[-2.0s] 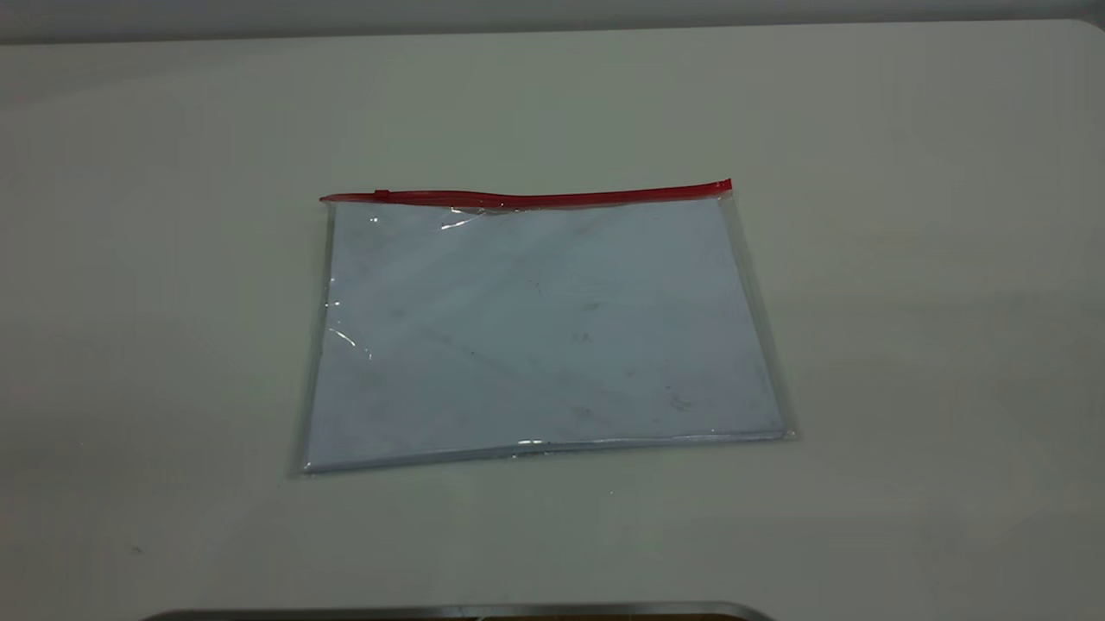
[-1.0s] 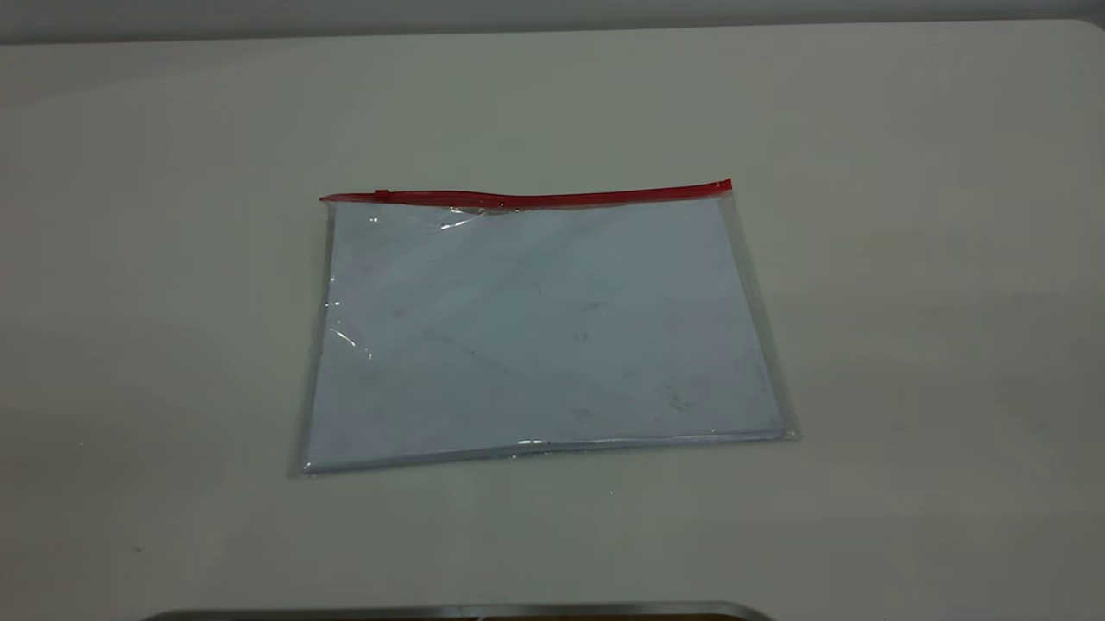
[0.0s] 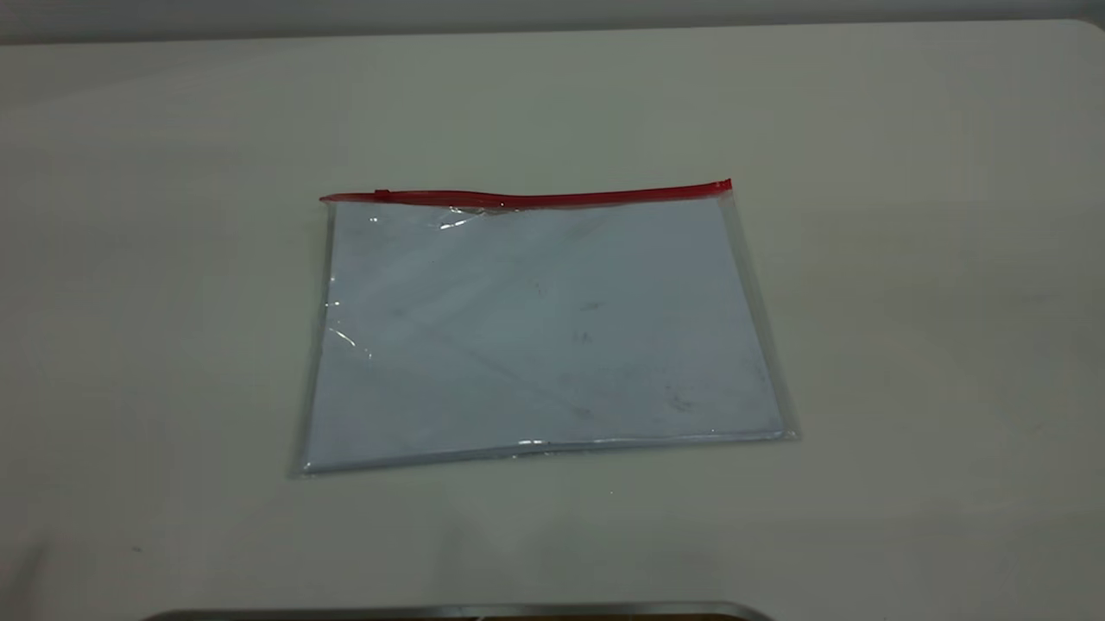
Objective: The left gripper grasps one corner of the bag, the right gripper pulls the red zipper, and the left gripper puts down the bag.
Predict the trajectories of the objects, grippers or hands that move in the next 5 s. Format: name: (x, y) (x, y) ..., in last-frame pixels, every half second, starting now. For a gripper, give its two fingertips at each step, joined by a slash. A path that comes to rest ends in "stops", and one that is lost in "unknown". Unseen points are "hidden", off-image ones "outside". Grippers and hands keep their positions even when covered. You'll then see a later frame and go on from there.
clear plastic bag with red zipper: (540, 326) (540, 326) (540, 326) (540, 326) (540, 326) (549, 323) (530, 312) (513, 302) (544, 305) (569, 307) (581, 309)
robot's left gripper: outside outside (155, 146)/(222, 129) (269, 199)/(321, 185) (322, 256)/(367, 240) (364, 234)/(385, 225) (393, 169)/(393, 171) (394, 132)/(392, 135) (453, 124)/(450, 128) (484, 111)/(482, 115) (498, 102)/(496, 106)
robot's right gripper: outside outside outside (1009, 31)/(1070, 38) (987, 47)/(1048, 52) (986, 44)/(1047, 50) (921, 22)/(974, 11) (692, 68)/(732, 45) (542, 83)/(575, 63) (530, 84)/(561, 67) (539, 77)/(553, 70)

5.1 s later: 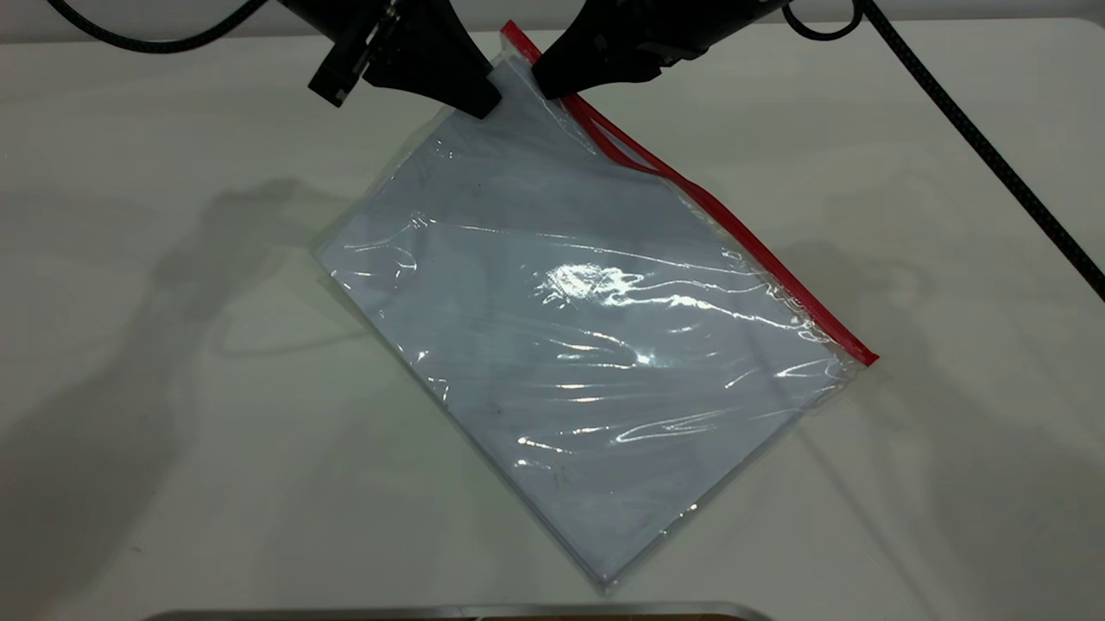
clear plastic bag with red zipper: (584, 309) (584, 309) (584, 309) (582, 307) (597, 298) (606, 300) (582, 316) (544, 326) (547, 338) stops
robot's left gripper: (498, 102)/(496, 106) (499, 102)/(497, 107) (501, 101)/(499, 105) (496, 95)/(495, 99) (489, 92)/(488, 96) (459, 115)/(458, 119) (422, 142)/(422, 145) (413, 137)/(412, 153) outside/(358, 26) outside outside
robot's right gripper: (541, 77)/(552, 71) (557, 89)/(559, 87) (588, 114)/(591, 113) (633, 149)/(636, 147) (716, 186)/(720, 184) (811, 234)/(815, 232) (858, 254)/(863, 251) (828, 242)/(858, 223) (820, 76)/(862, 49) outside outside

